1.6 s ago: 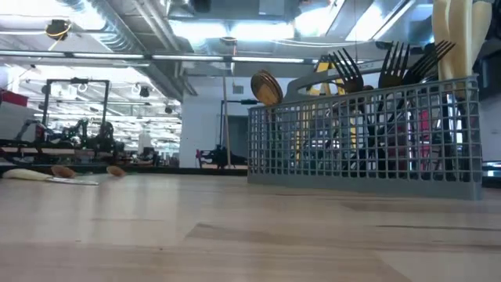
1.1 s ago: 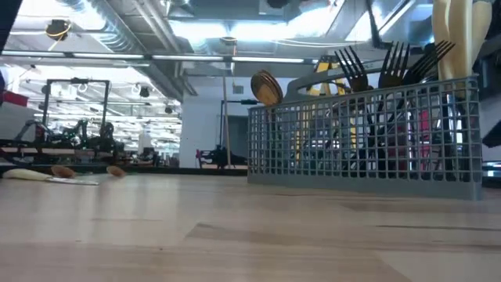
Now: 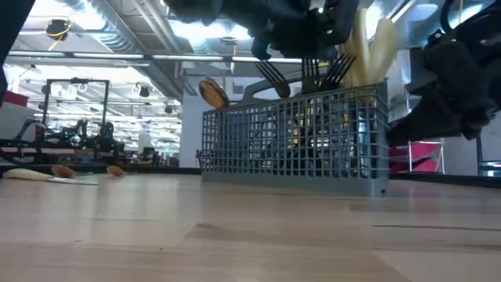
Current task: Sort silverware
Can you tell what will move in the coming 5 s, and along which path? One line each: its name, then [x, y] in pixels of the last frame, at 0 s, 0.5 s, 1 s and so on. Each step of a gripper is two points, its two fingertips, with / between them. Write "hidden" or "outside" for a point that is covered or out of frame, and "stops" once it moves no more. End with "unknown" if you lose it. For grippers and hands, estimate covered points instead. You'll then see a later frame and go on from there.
black fork: [321, 70] [309, 87] [296, 104] [284, 118] [279, 119] [277, 119] [273, 118] [276, 121] stops
left gripper: [329, 60]/[336, 56] [322, 78]/[332, 74] [312, 83]/[323, 79] [263, 55]/[271, 54] [123, 109]/[130, 110] [37, 157]/[46, 153] [39, 162]/[51, 159] [40, 154]/[53, 149] [11, 164]/[36, 161] [2, 173]/[33, 171] [2, 177]/[34, 175]
right gripper: [385, 143]/[387, 137] [385, 143]/[387, 137] [385, 143]/[387, 138] [391, 145]/[393, 140] [410, 144]/[410, 139] stops

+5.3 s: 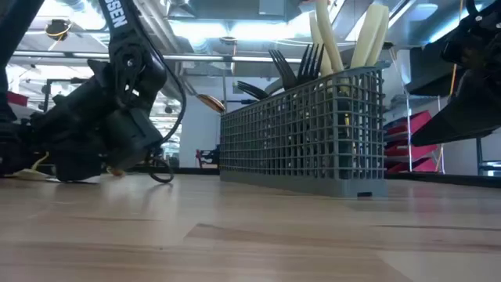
cream-handled knife: [49, 178] [49, 178] [49, 178] [49, 178] [49, 178] [42, 178] [38, 179] [42, 178] [41, 178] [49, 179] [69, 179]
left gripper: [2, 176]/[31, 175] [12, 176]/[29, 170] [14, 170]/[28, 165] [16, 173]/[25, 169] [8, 174]/[21, 171] [3, 177]/[44, 178] [13, 177]/[47, 176] [9, 177]/[41, 175] [3, 175]/[19, 173] [2, 176]/[11, 172] [19, 175]/[25, 172]

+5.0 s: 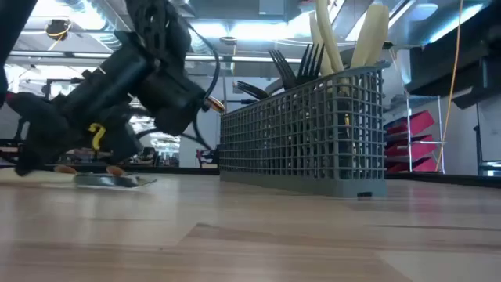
cream-handled knife: [69, 179] [78, 181] [85, 181] [86, 182] [88, 183] [103, 185] [127, 187] [152, 189] [157, 190] stops
left gripper: [19, 175]/[25, 172] [18, 178]/[24, 174] [22, 185]/[27, 178] [25, 189]/[30, 181] [29, 189]/[34, 181] [55, 174]/[60, 168] [94, 148]/[100, 144] [133, 123]/[139, 121] [129, 118]/[127, 114] [114, 136]/[108, 131] [112, 150]/[106, 147]
right gripper: outside outside outside outside outside outside outside outside outside [142, 75]/[153, 77] [126, 132]/[142, 131]

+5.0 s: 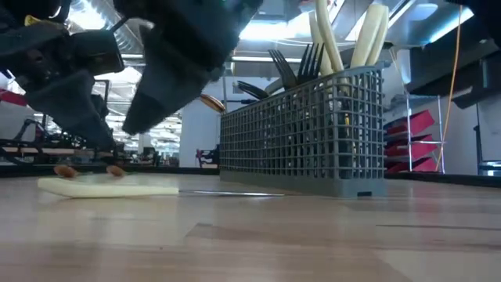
cream-handled knife: [157, 190] [157, 190] [157, 190] [155, 190] [151, 150] [142, 69] hidden hidden hidden hidden [354, 6]
left gripper: [112, 150]/[106, 147] [111, 154]/[105, 150] [106, 158]/[100, 154] [106, 161]/[100, 157] [114, 142]/[109, 135] [132, 96]/[129, 84] [136, 74]/[134, 61] stops
right gripper: [126, 132]/[142, 131] [102, 170]/[124, 163] [81, 199]/[102, 186] [85, 198]/[95, 190] [81, 149]/[92, 143] [70, 52]/[88, 49] outside outside outside outside outside

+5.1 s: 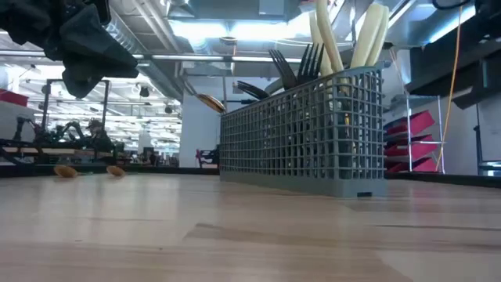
cream-handled knife: [354, 6] [355, 11] [352, 81] stops
gold spoon with green handle: [121, 172] [121, 172] [121, 172] [121, 172] [121, 172] [121, 172] [121, 172] [121, 172] [126, 167] [135, 161] [145, 137]
left gripper: [139, 75]/[137, 63] [139, 75]/[138, 64] [138, 78]/[137, 66] [156, 79]/[160, 71] [153, 117]/[137, 116] [149, 149]/[117, 153] [143, 160]/[112, 161] [138, 170]/[108, 168] [138, 171]/[114, 168] [142, 164]/[128, 163] [151, 140]/[143, 140]

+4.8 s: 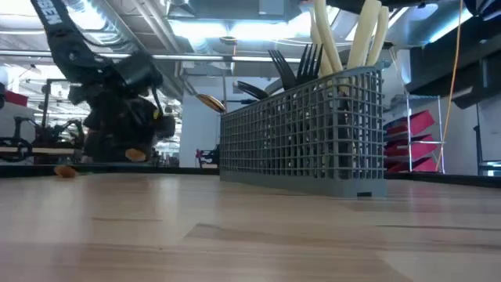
gold spoon with green handle: [140, 157] [152, 107] [148, 68] [160, 28] hidden [215, 4] [248, 11] [266, 17] [268, 24] stops
left gripper: [144, 160]/[135, 160] [161, 110]/[154, 110] [160, 72]/[153, 74] [173, 28]/[165, 30] outside outside [262, 17]/[255, 20] [269, 19]/[262, 22] [272, 24]/[266, 28] stops
right gripper: [326, 2]/[341, 7] outside outside outside [305, 3]/[335, 2] [324, 8]/[341, 13] [312, 3]/[349, 9] [301, 4]/[336, 6] [290, 14]/[323, 8] [285, 22]/[319, 13] [286, 24]/[314, 17]

